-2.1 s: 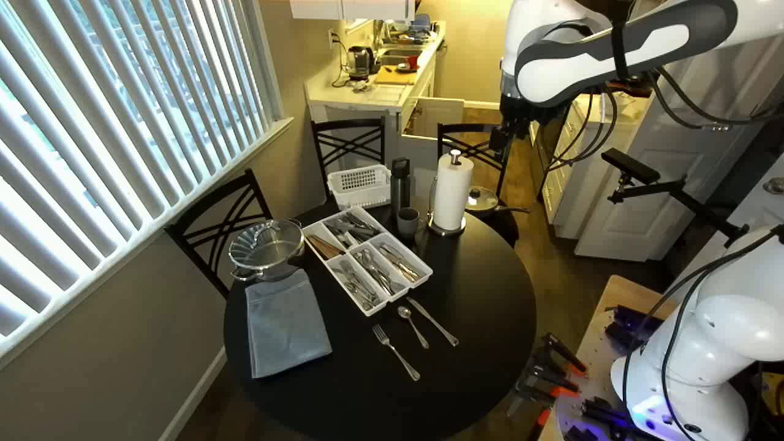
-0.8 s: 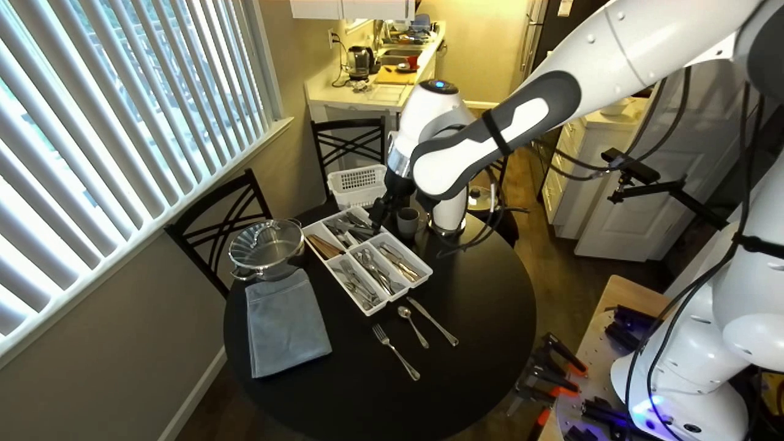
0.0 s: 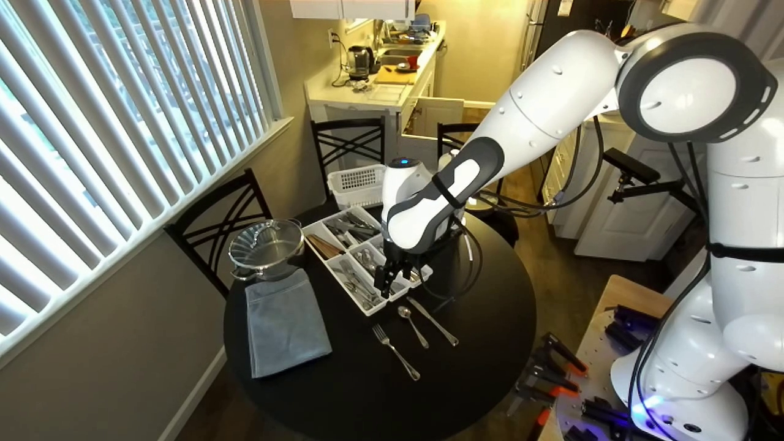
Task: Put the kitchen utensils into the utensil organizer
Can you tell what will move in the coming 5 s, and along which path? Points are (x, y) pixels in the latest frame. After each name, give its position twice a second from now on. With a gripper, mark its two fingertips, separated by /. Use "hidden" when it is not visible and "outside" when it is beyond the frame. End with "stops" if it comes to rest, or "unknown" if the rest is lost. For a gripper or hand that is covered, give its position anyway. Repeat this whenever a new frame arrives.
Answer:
gripper: (406, 279)/(386, 296) (404, 278)/(384, 295) (393, 312)/(372, 329) (393, 331)/(372, 348) (397, 336)/(374, 351) (401, 346)/(376, 362) (404, 346)/(382, 364) (400, 340)/(385, 355) (389, 350)/(384, 356) (384, 355)/(383, 356) (397, 338)/(388, 351)

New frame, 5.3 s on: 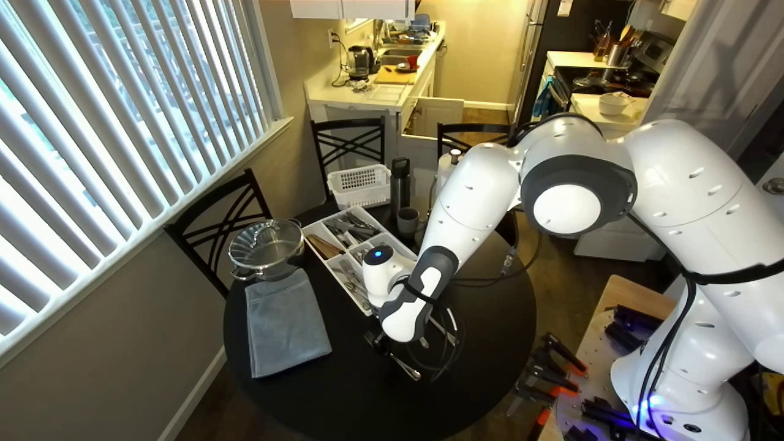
silver fork: (393, 355) (393, 355) (393, 355) (392, 356) (388, 355) (371, 323) (365, 311) (360, 301) (355, 290) stops
gripper: (403, 336)/(389, 354) (403, 340)/(387, 363) (399, 350)/(390, 365) (391, 358)/(389, 361) (388, 356)/(387, 358) (369, 323)/(368, 325) (359, 277)/(357, 278) (354, 276)/(353, 277) (351, 283)/(350, 284) (352, 280)/(340, 287) (361, 285)/(337, 299)

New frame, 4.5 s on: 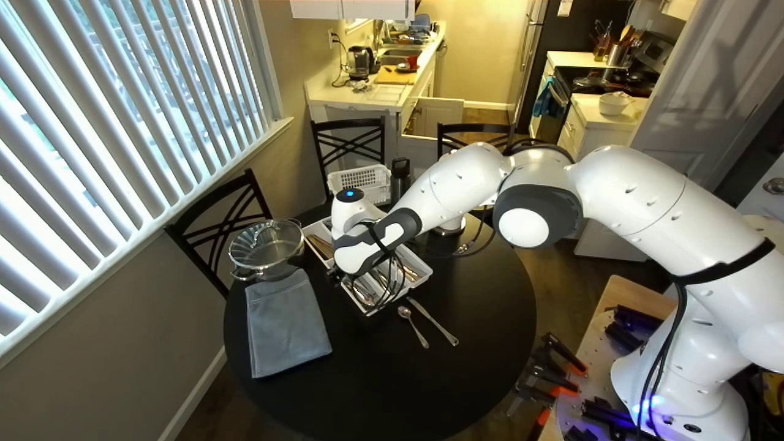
silver spoon: (413, 326) (413, 326) (413, 326) (413, 326) (413, 326) (413, 326) (410, 327) (409, 327) (410, 319) (408, 302) (396, 281)
gripper: (352, 279)/(339, 287) (362, 286)/(338, 300) (393, 312)/(367, 321) (416, 315)/(391, 323) (419, 319)/(396, 332) (417, 320)/(396, 332) (411, 323)/(400, 328) (406, 325)/(404, 326) (402, 323)/(400, 324) (403, 308)/(400, 309) (393, 273)/(391, 273)

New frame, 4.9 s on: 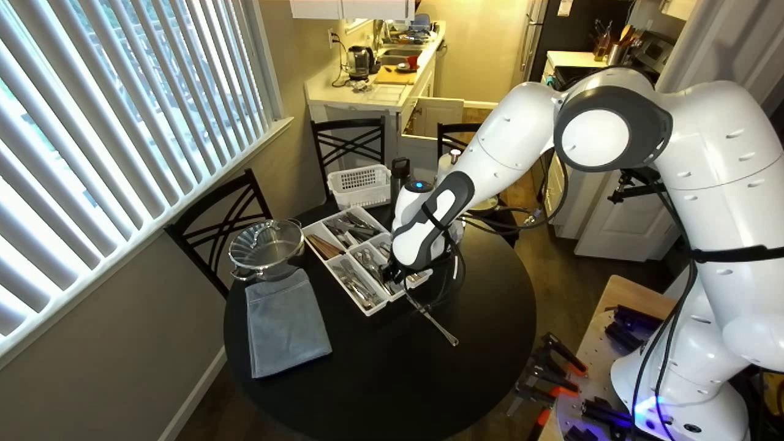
silver spoon: (402, 288) (381, 262) (376, 267) stops
gripper: (397, 283)/(395, 284) (383, 259)/(381, 260) (377, 271)/(375, 272) (377, 276)/(375, 276) (375, 269)/(373, 269) (378, 266)/(367, 270) (375, 259)/(354, 269) (387, 277)/(365, 289) (414, 303)/(391, 314) (447, 323)/(425, 334) (444, 318)/(422, 332)

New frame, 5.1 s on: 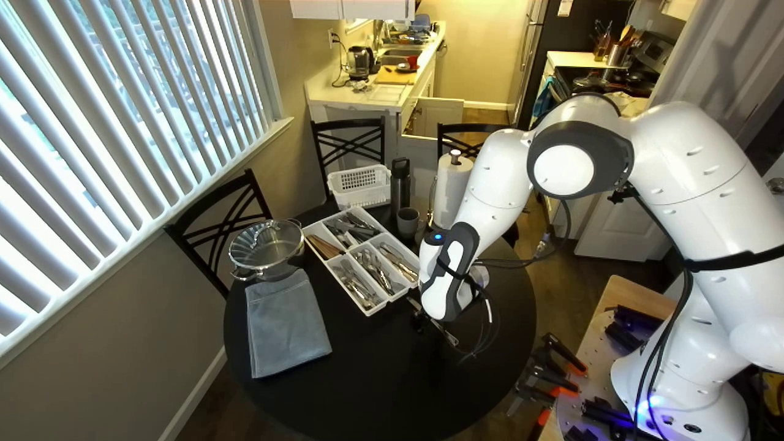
silver butter knife: (432, 321) (432, 321) (424, 324) (416, 321) (415, 313) (418, 308) (421, 297) (414, 270) (407, 256) (404, 258) (400, 262)
gripper: (443, 319)/(421, 333) (438, 323)/(420, 335) (430, 327)/(422, 332) (418, 323)/(414, 326) (415, 312)/(411, 315) (417, 315)/(413, 318) (422, 310)/(418, 313) (415, 272)/(411, 275) (401, 255)/(397, 258) stops

